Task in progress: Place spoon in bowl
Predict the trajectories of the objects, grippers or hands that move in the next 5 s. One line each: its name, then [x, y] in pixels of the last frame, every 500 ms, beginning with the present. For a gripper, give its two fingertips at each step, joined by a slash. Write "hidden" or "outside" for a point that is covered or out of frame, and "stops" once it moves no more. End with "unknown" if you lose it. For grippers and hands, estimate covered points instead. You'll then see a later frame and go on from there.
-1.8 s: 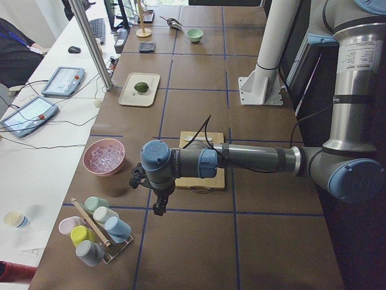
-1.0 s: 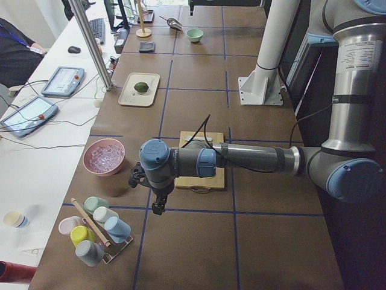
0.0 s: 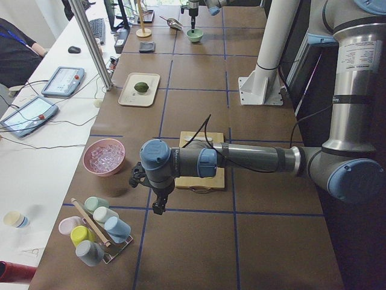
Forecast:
green bowl: [195, 35] [193, 35] [191, 40] [190, 55] [189, 70] [190, 79] [192, 82] [194, 85] stops
robot's left gripper: [163, 210]/[171, 189] [163, 210]/[172, 189] [163, 210]/[171, 189] [163, 210]/[171, 189] [162, 210]/[171, 188] [162, 209]/[171, 188] [162, 210]/[171, 189] [163, 210]/[171, 189] [161, 209]/[170, 189] [156, 204]/[166, 184] [152, 198]/[163, 179]
robot's right gripper: [195, 35]/[195, 32] [195, 35]/[195, 34] [192, 33]/[192, 33] [187, 46]/[188, 45] [192, 65]/[192, 64] [195, 78]/[196, 78] [197, 80]/[198, 80] [197, 81]/[198, 79] [187, 73]/[190, 66] [176, 52]/[177, 46] [178, 23]/[177, 18]

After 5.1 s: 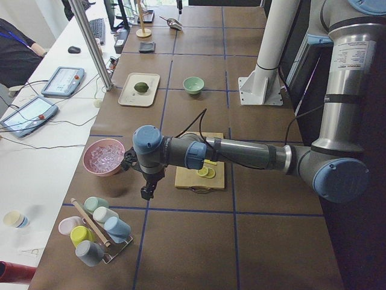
white spoon: hidden hidden [198, 139] [198, 139] [198, 139] [198, 139] [198, 139] [198, 139] [198, 139] [198, 138] [198, 128]
robot's left gripper: [152, 197]/[162, 178] [152, 186]/[162, 168] [168, 155]/[174, 140] [183, 145]/[186, 131] [193, 145]/[196, 132] [198, 144]/[200, 132] [197, 144]/[199, 134] [197, 145]/[199, 135] [197, 145]/[199, 137] [198, 142]/[198, 140] [198, 135]/[198, 133]
robot's right gripper: [182, 17]/[180, 12] [197, 7]/[195, 2] [201, 6]/[199, 1] stops

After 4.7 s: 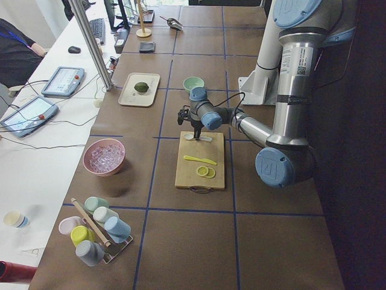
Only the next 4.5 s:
white spoon: [198, 138] [198, 119] [199, 101] [199, 82] [199, 83] stops
robot's left gripper: [198, 140]/[198, 138] [196, 124]/[196, 123] [197, 99]/[197, 98] [200, 84]/[200, 82] [200, 84]/[200, 83] [197, 88]/[198, 78] [187, 102]/[190, 92] [175, 125]/[181, 113] [167, 162]/[175, 146] [175, 193]/[182, 174]

